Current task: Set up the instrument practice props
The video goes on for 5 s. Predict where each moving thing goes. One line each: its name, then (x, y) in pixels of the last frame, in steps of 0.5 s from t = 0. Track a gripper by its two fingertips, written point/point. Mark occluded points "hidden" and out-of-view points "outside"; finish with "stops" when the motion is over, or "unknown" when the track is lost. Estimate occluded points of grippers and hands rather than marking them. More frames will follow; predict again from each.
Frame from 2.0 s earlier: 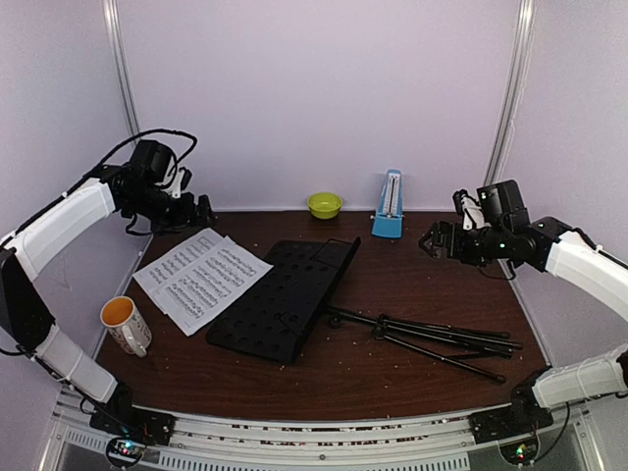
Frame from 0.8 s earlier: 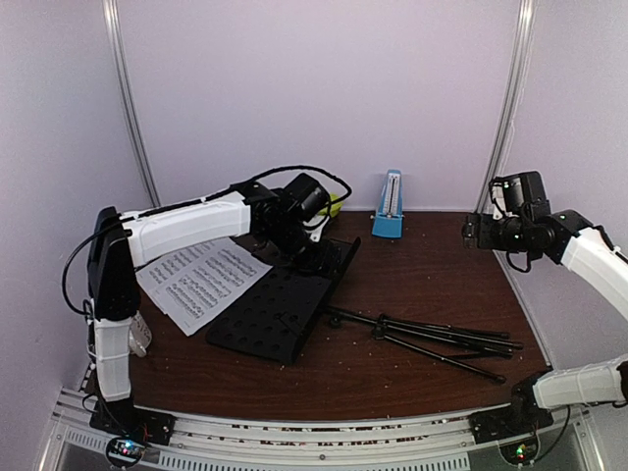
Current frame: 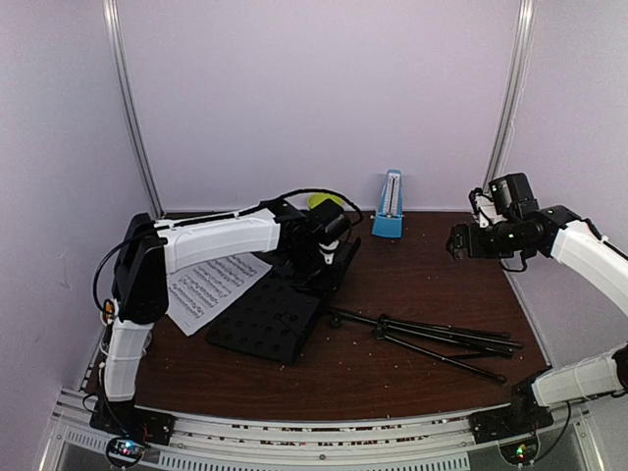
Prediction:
black music stand: (329, 308) (335, 302) (340, 282) (334, 232) (361, 175) (390, 157) (401, 159) (403, 160) (401, 163) (399, 167) (406, 160)
robot's left gripper: (331, 300)/(332, 300) (338, 292)/(338, 292) (342, 272)/(343, 272) (321, 220)/(321, 221) (345, 159)/(345, 159) (361, 169)/(361, 169) (370, 173)/(370, 174) (374, 176)/(374, 177) (376, 176)/(376, 177) (370, 172)/(371, 176) (292, 81)/(318, 128)
robot's right gripper: (448, 246)/(484, 246) (450, 246)/(485, 246) (456, 232)/(489, 238) (457, 213)/(489, 223) (448, 185)/(470, 197) (432, 186)/(428, 195) (417, 199)/(411, 204) (402, 204)/(398, 205) (388, 202)/(386, 203) (382, 205)/(382, 205) (379, 194)/(380, 197)

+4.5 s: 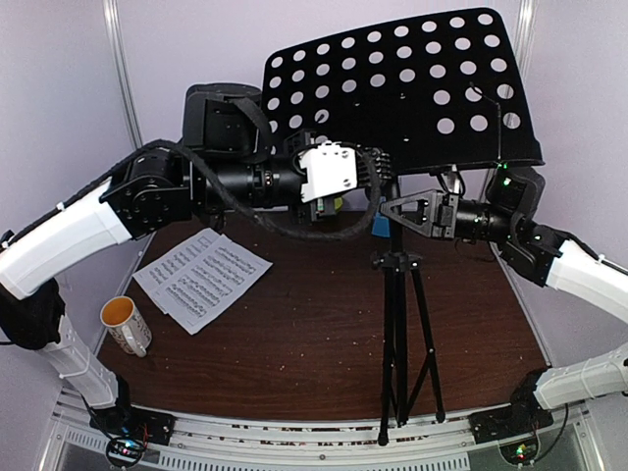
black music stand: (398, 168) (406, 160) (414, 152) (424, 142) (428, 139) (432, 128) (431, 123) (433, 122) (434, 125) (427, 130) (413, 138)
robot's left gripper: (371, 175)/(371, 177) (299, 80)/(323, 127) (261, 164)/(291, 201) (331, 219)/(358, 249) (350, 217)/(374, 241) (365, 220)/(384, 238) (369, 216)/(379, 227) (367, 217)/(371, 222) (360, 219)/(364, 224) (356, 231)/(360, 236) (353, 239)/(356, 244)
robot's right gripper: (383, 205)/(382, 205) (378, 197)/(379, 199) (400, 157)/(404, 159) (410, 150)/(417, 153) (414, 154)/(422, 156) (416, 135)/(425, 138) (414, 130)/(423, 134) (412, 127)/(422, 130) (406, 132)/(416, 133) (400, 141)/(410, 142) (393, 147)/(404, 146)

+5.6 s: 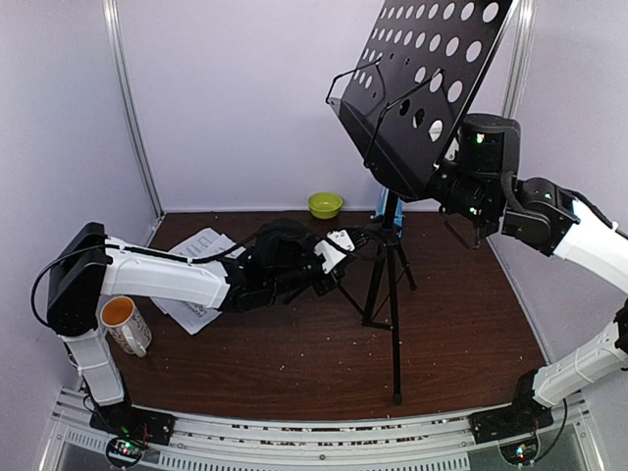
black music stand: (404, 150) (399, 145) (388, 144) (375, 145) (368, 143) (362, 143) (360, 148) (373, 155) (373, 155) (373, 155) (366, 149)
robot's left gripper: (348, 255)/(351, 260) (344, 258)/(349, 266) (319, 253)/(342, 289) (311, 241)/(337, 276) (293, 235)/(318, 266) (281, 243)/(305, 273) (290, 264)/(307, 292) (294, 274)/(310, 302) (296, 280)/(310, 305) (294, 300)/(305, 319) (297, 307)/(304, 318)
robot's right gripper: (392, 152)/(402, 152) (389, 152)/(398, 151) (378, 143)/(387, 143) (358, 144)/(366, 143) (353, 150)/(360, 147) (334, 156)/(338, 153) (338, 171)/(341, 166) (359, 179)/(366, 164) (385, 217)/(398, 197) (392, 278)/(405, 264) (387, 304)/(401, 294)

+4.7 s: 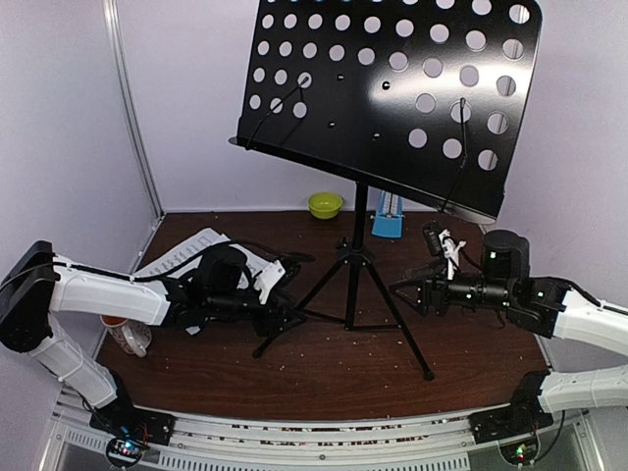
black music stand: (373, 155) (362, 146) (351, 136) (347, 128) stops
robot's left gripper: (295, 303)/(305, 319) (298, 306)/(305, 314) (292, 297)/(297, 302) (293, 288)/(298, 292) (291, 272)/(309, 287) (217, 246)/(240, 251) (237, 249)/(260, 256) (253, 251)/(275, 262) (257, 254)/(277, 267) (260, 252)/(275, 265) (253, 241)/(272, 255)
robot's right gripper: (391, 289)/(404, 276) (386, 298)/(396, 291) (377, 277)/(382, 274) (371, 255)/(377, 252) (371, 248)/(392, 238) (387, 234)/(418, 224) (403, 237)/(435, 232) (406, 244)/(438, 240) (408, 246)/(440, 242) (409, 251)/(442, 247) (412, 248)/(445, 245)

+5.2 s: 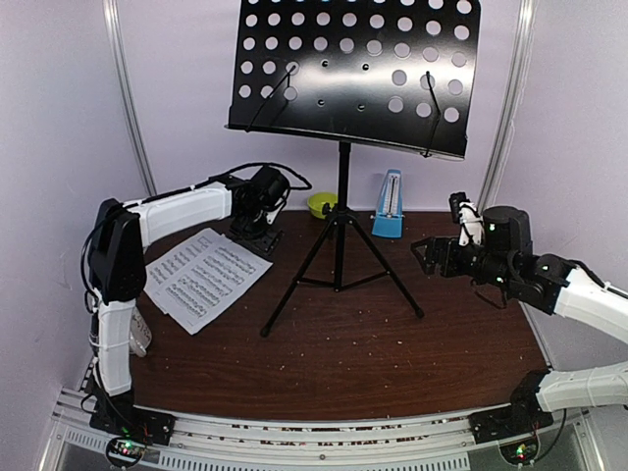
sheet music page: (211, 284) (211, 284) (222, 286) (232, 291) (234, 291) (234, 292) (237, 295) (239, 292) (219, 280) (220, 290) (259, 307)
robot's left gripper: (248, 235)/(271, 249) (193, 265)/(217, 268) (211, 300)/(232, 298) (257, 303)/(278, 296) (205, 247)/(220, 234) (207, 253)/(222, 241) (217, 258)/(227, 250) (223, 258)/(224, 258) (208, 223)/(208, 223) (219, 252)/(219, 252) (255, 269)/(255, 269)
robot's right gripper: (413, 246)/(446, 244) (417, 247)/(449, 246) (418, 247)/(450, 248) (417, 247)/(449, 247) (420, 245)/(452, 245) (427, 245)/(459, 246) (430, 247)/(463, 247) (426, 242)/(459, 242) (418, 224)/(447, 224) (393, 240)/(418, 227) (345, 272)/(364, 233)

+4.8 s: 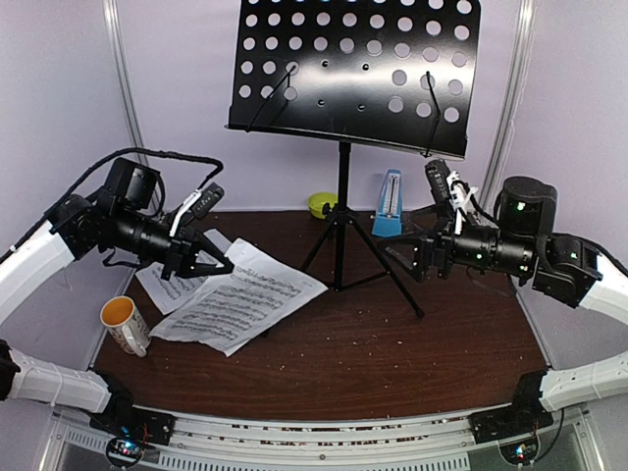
sheet music page: (241, 299) (279, 307) (309, 277) (338, 230) (358, 183) (350, 188) (328, 235) (326, 256) (323, 255) (340, 206) (363, 97)
robot's left gripper: (232, 267)/(232, 267) (278, 271)/(278, 271) (291, 248)/(291, 260) (230, 219)/(237, 242) (267, 189)/(266, 203) (260, 192)/(260, 193) (259, 235)/(259, 236) (263, 247)/(263, 248) (262, 241)/(262, 241) (250, 211)/(251, 234) (216, 121)/(228, 141)
robot's right gripper: (378, 246)/(400, 220) (319, 298)/(336, 258) (320, 271)/(320, 271) (410, 187)/(410, 187) (444, 148)/(444, 147) (438, 215)/(454, 197) (402, 220)/(433, 185) (353, 231)/(368, 201) (349, 240)/(354, 227) (365, 207)/(365, 206) (432, 76)/(432, 76)

